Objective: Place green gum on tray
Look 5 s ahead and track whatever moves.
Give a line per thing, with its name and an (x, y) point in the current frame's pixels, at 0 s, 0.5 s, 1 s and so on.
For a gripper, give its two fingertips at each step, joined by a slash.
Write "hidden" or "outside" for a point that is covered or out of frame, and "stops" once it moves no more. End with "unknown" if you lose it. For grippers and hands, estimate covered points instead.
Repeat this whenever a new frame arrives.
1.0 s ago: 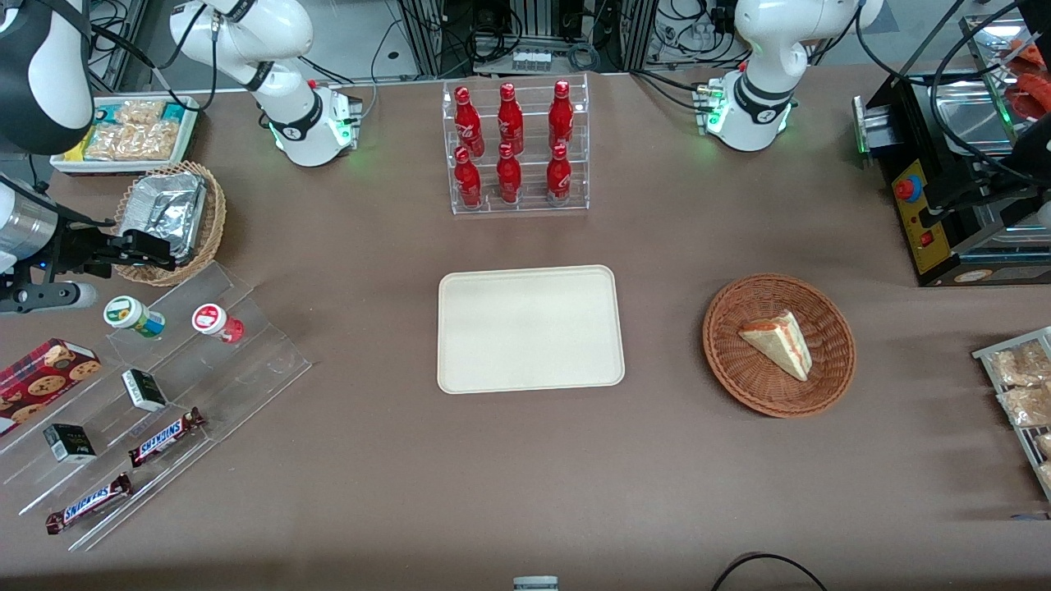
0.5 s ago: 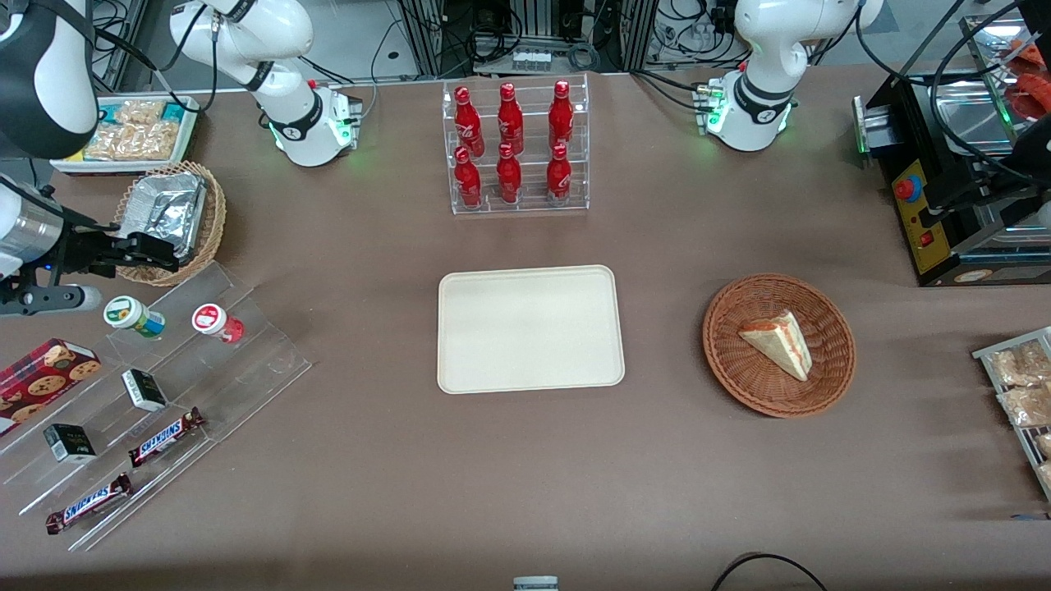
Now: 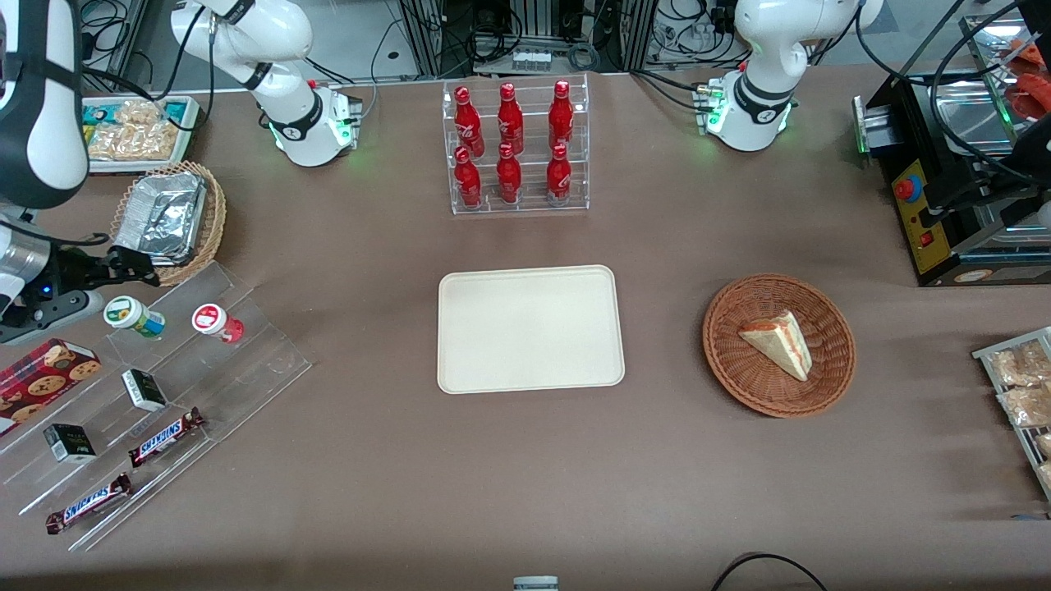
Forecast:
green gum bottle with white lid: (133, 315) (133, 315) (133, 315) (133, 315) (133, 315) (136, 311) (190, 310) (281, 310) (379, 310) (461, 312) (485, 318)
gripper: (103, 306)/(155, 283) (91, 330)/(135, 293) (92, 330)/(134, 294) (104, 329)/(144, 295) (115, 325)/(140, 303) (109, 320)/(136, 298) (165, 315)/(194, 297) (275, 298)/(305, 287) (378, 301)/(410, 296) (463, 312)/(493, 311) (503, 319)/(531, 320)

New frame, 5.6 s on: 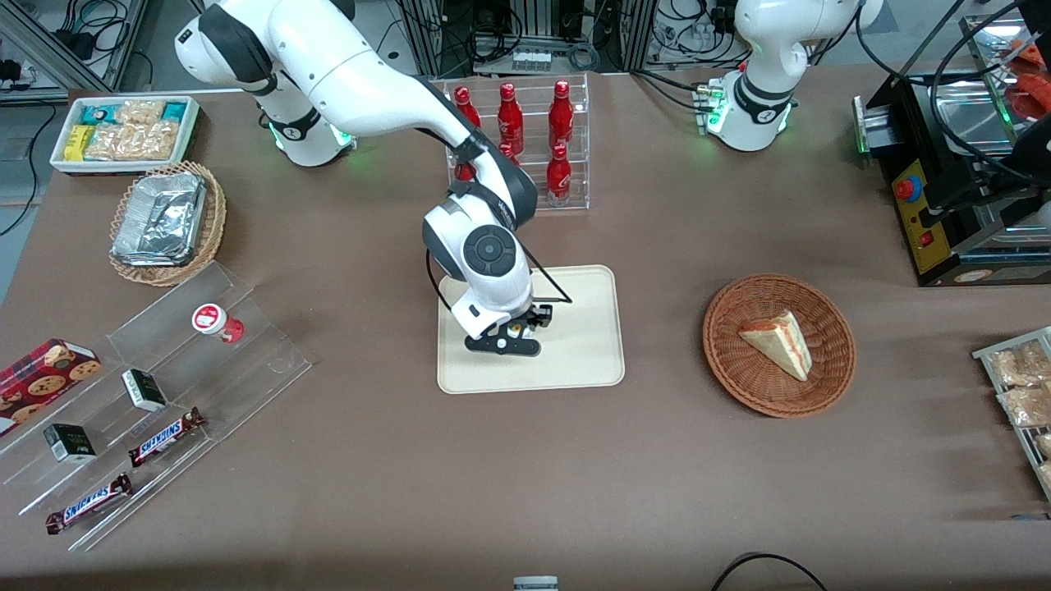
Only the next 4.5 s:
gripper: (505, 325)/(533, 327) (507, 327)/(534, 329) (501, 325)/(544, 328) (502, 325)/(545, 326) (484, 310)/(530, 309) (422, 292)/(474, 287) (344, 309)/(398, 301) (233, 316)/(286, 314) (159, 290)/(216, 289) (133, 258)/(191, 257)

